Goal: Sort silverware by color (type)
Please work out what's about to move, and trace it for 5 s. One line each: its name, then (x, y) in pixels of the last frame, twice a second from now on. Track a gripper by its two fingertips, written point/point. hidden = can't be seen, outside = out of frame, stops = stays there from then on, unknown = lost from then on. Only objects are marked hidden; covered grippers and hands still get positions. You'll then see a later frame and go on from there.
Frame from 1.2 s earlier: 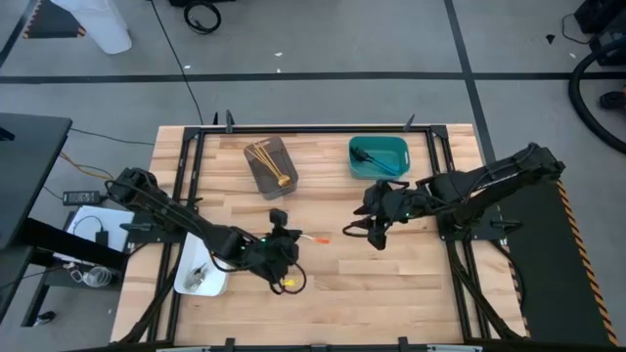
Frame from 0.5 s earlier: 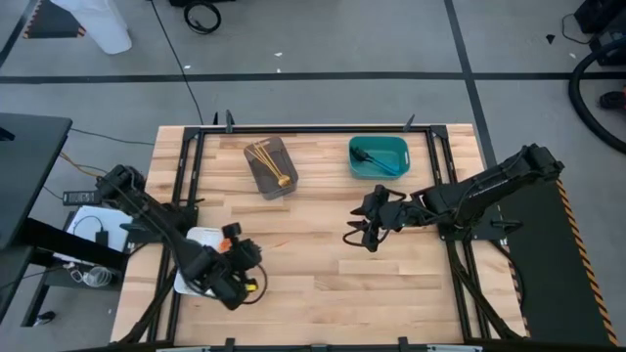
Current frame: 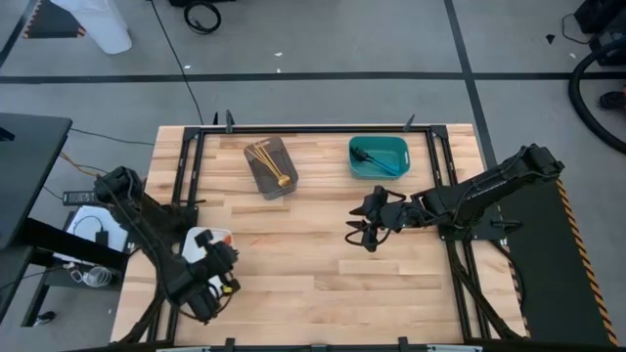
orange-handled metal utensil: (227, 260) (214, 262) (209, 264) stops
robot's left gripper: (238, 252)/(238, 252) (220, 257)/(220, 257) (211, 262)/(212, 262) (207, 265)/(208, 267) (208, 256)/(213, 261) (228, 235)/(231, 242) (240, 201)/(244, 208) (268, 200)/(269, 209) (277, 207)/(276, 214) (267, 203)/(267, 207) (255, 203)/(254, 206)
robot's right gripper: (347, 223)/(350, 214) (347, 220)/(350, 211) (347, 220)/(350, 211) (346, 220)/(349, 211) (347, 222)/(349, 213) (353, 212)/(354, 205) (362, 191)/(363, 185) (368, 179)/(368, 174) (384, 179)/(384, 174) (395, 182)/(395, 177) (395, 188)/(395, 183)

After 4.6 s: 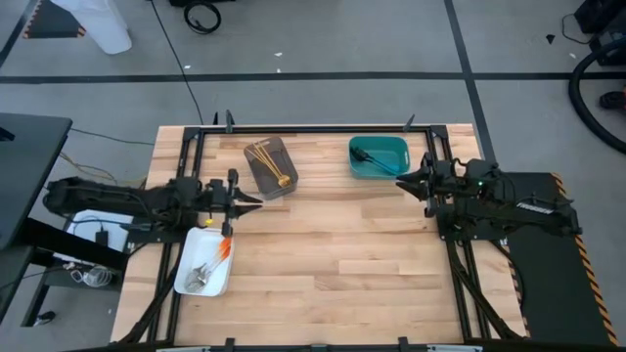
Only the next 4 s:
robot's left gripper: (264, 203)/(264, 206) (253, 201)/(252, 205) (247, 202)/(247, 203) (248, 216)/(248, 217) stops

